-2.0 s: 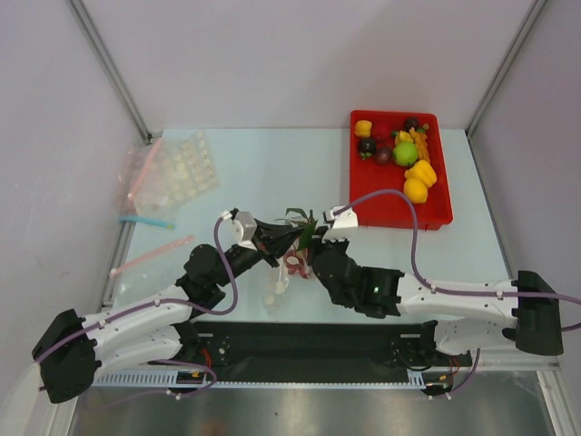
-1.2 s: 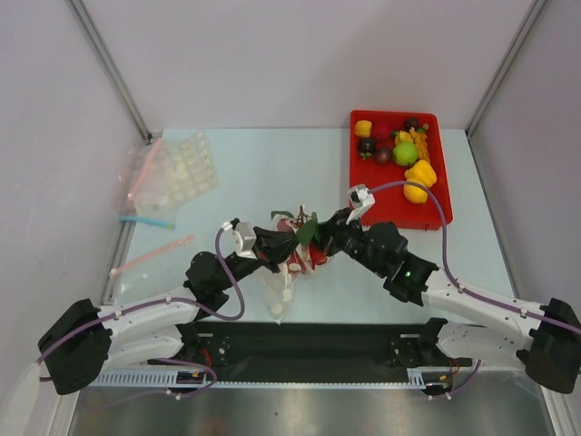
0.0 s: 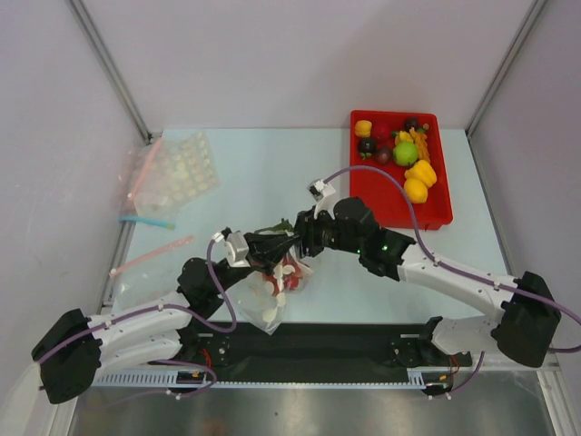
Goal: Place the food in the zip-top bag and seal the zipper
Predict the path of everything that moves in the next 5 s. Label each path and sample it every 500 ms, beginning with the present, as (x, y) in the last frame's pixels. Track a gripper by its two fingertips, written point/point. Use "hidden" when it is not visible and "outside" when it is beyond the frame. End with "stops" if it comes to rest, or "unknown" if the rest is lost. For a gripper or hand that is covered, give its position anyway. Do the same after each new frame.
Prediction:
clear zip-top bag with white dots: (274, 287) (281, 280) (281, 278) (281, 277) (279, 277) (293, 263) (318, 241) (319, 230) (314, 232) (302, 233) (291, 233)
red lychee bunch with green leaves: (283, 262) (293, 255) (288, 254) (284, 253) (283, 253) (295, 244) (320, 239) (314, 232) (313, 243) (306, 246) (288, 244)
robot's left gripper: (299, 233)/(299, 233) (300, 237)/(300, 237) (294, 234)/(294, 234) (290, 233)/(290, 233) (288, 233)/(288, 233) (298, 222)/(298, 222) (311, 220)/(311, 220) (286, 215)/(286, 215) (284, 216)/(284, 216) (270, 212)/(270, 212) (266, 210)/(266, 210)
robot's right gripper: (277, 246)/(285, 241) (289, 242)/(308, 231) (309, 226)/(324, 220) (317, 226)/(328, 224) (304, 242)/(311, 240) (317, 234)/(317, 234) (325, 215)/(325, 215) (366, 205)/(366, 205) (342, 213)/(343, 213) (354, 207)/(371, 208) (368, 202)/(389, 207)

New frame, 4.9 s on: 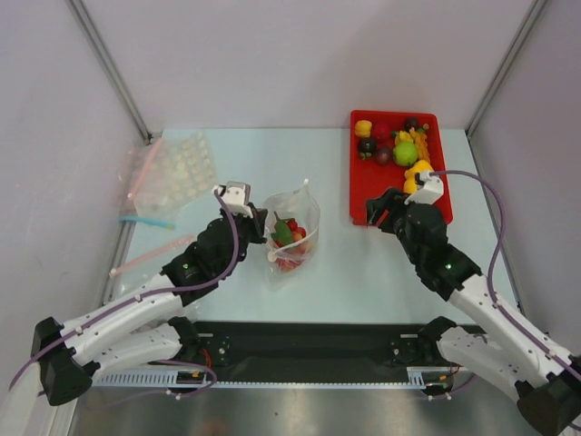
clear zip-top bag with white dots: (291, 233) (291, 233) (291, 233) (291, 233) (290, 233) (290, 234) (295, 237) (299, 241) stops
red lychee bunch with green leaves: (288, 243) (288, 244) (288, 244) (288, 244) (288, 245) (290, 246) (293, 248) (295, 251) (294, 253) stops
yellow lemon: (415, 190) (415, 190) (415, 190) (415, 192) (404, 186) (359, 188) (328, 202) (310, 212) (305, 213) (307, 226) (310, 241)
robot's left gripper: (266, 209)/(266, 209) (264, 210)/(264, 210) (268, 212)/(268, 212) (269, 212)/(269, 212) (272, 214)/(272, 214) (276, 215)/(276, 215) (291, 221)/(291, 221) stops
robot's right gripper: (368, 200)/(389, 205) (394, 189)/(420, 205) (402, 176)/(429, 190) (405, 188)/(431, 198) (405, 183)/(428, 193) (340, 184)/(365, 183) (312, 210)/(333, 194) (295, 223)/(315, 206) (292, 219)/(313, 205) stops

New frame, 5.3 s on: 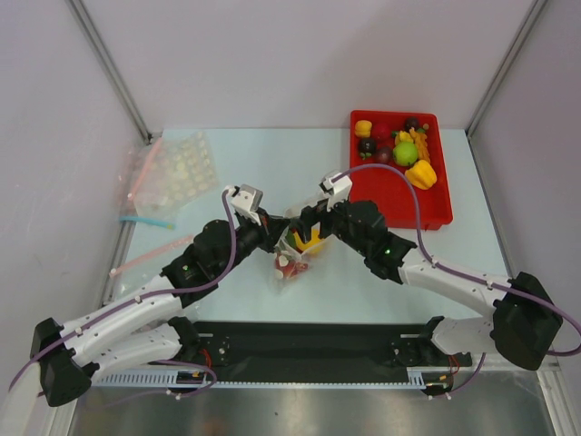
large yellow bell pepper: (421, 174) (421, 174) (421, 174) (421, 174) (421, 175) (420, 175) (419, 174) (406, 174) (401, 179) stops
robot's right gripper: (292, 218)/(318, 202) (324, 193)/(349, 185) (369, 181)/(393, 188) (381, 173)/(410, 184) (404, 166)/(432, 176) (408, 171)/(435, 178) (407, 171)/(433, 175) (396, 174)/(412, 174) (392, 163)/(421, 164) (389, 170)/(418, 170) (390, 177)/(412, 178)

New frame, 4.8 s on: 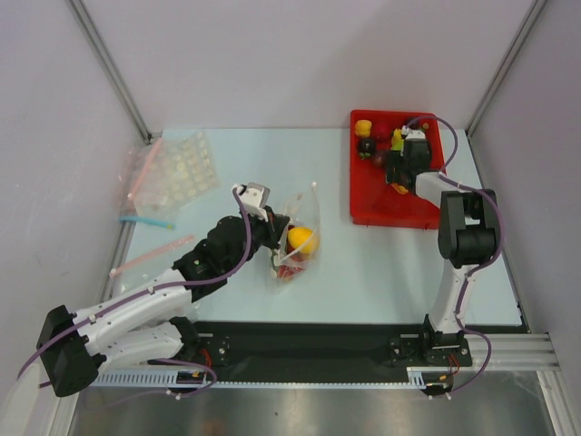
large yellow bell pepper: (402, 180) (390, 173) (347, 189) (330, 205) (319, 212) (314, 233) (313, 251) (310, 251) (308, 250) (308, 250) (302, 253)
robot's left gripper: (288, 217)/(288, 217) (289, 218)/(289, 218) (290, 218)/(290, 218) (300, 223)/(300, 223) (300, 224)/(300, 224) (297, 222)/(297, 222) (295, 221)/(295, 221) (288, 219)/(288, 219) stops
robot's right gripper: (392, 177)/(413, 177) (378, 167)/(402, 169) (340, 196)/(362, 190) (324, 220)/(339, 202) (313, 224)/(327, 205) (309, 228)/(323, 208) (307, 229)/(325, 207) (329, 203)/(357, 195) (366, 180)/(395, 184) (378, 146)/(402, 155) (372, 145)/(396, 149)

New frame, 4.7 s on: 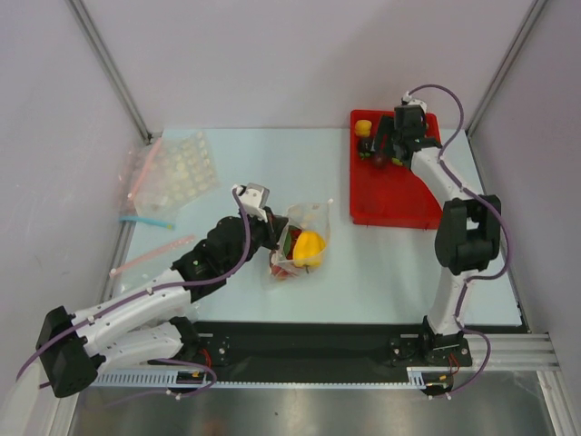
large yellow bell pepper: (308, 250) (298, 255) stops
dark red passion fruit: (380, 158) hidden hidden hidden hidden hidden (316, 210) (314, 227) (313, 225) stops
robot's right gripper: (377, 146)/(402, 152) (371, 160)/(394, 162) (374, 168)/(397, 170) (372, 163)/(393, 162) (373, 163)/(388, 162) (361, 162)/(377, 164) (310, 219)/(325, 209) (296, 230)/(323, 211) (325, 205)/(354, 197) (331, 207)/(355, 205) (314, 218)/(335, 210)

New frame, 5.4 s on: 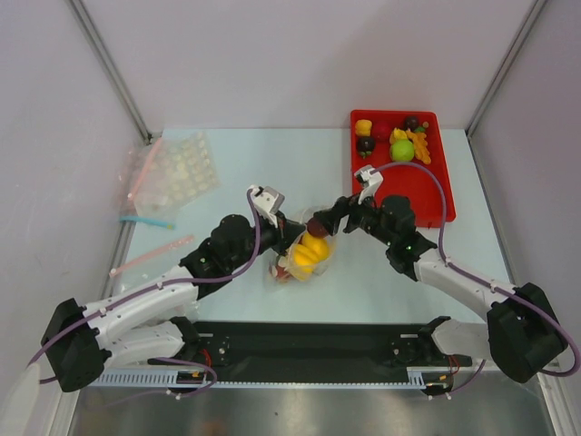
clear zip-top bag with white dots: (304, 245) (310, 244) (319, 243) (323, 241) (322, 244) (318, 262) (312, 285) (315, 297) (321, 301) (319, 296) (315, 285)
red lychee bunch with green leaves: (289, 261) (293, 261) (303, 263) hidden (313, 274) (309, 292) (303, 318) (305, 330) (312, 333) (314, 324) (317, 305)
yellow lemon: (315, 246) (319, 245) (327, 245) (329, 243) (332, 246) (332, 262) (329, 283) (332, 295) (339, 302) (333, 299) (321, 292)
large yellow bell pepper: (303, 260) (309, 260) (317, 258) hidden (320, 263) (315, 280) (309, 304) (310, 316) (315, 322) (311, 315) (297, 299)
dark red passion fruit: (317, 227) (320, 224) (328, 222) (329, 223) (330, 223) (326, 237) (320, 255) (322, 267) (328, 274) (322, 272) (308, 267)
robot's left gripper: (305, 226)/(305, 226) (308, 228)/(313, 233) (320, 233)/(337, 255) (336, 245)/(352, 271) (333, 250)/(333, 250) (326, 261)/(326, 261) (318, 283)/(318, 283) (314, 288)/(314, 288) (317, 294)/(317, 294) (313, 260)/(314, 296) (309, 238)/(322, 271)
robot's right gripper: (315, 213)/(334, 203) (332, 210)/(333, 210) (347, 208)/(347, 208) (348, 208)/(348, 208) (345, 203)/(366, 203) (360, 208)/(383, 200) (345, 235)/(352, 211) (341, 247)/(340, 225) (340, 246)/(340, 244) (340, 247)/(340, 247) (316, 242)/(316, 242)

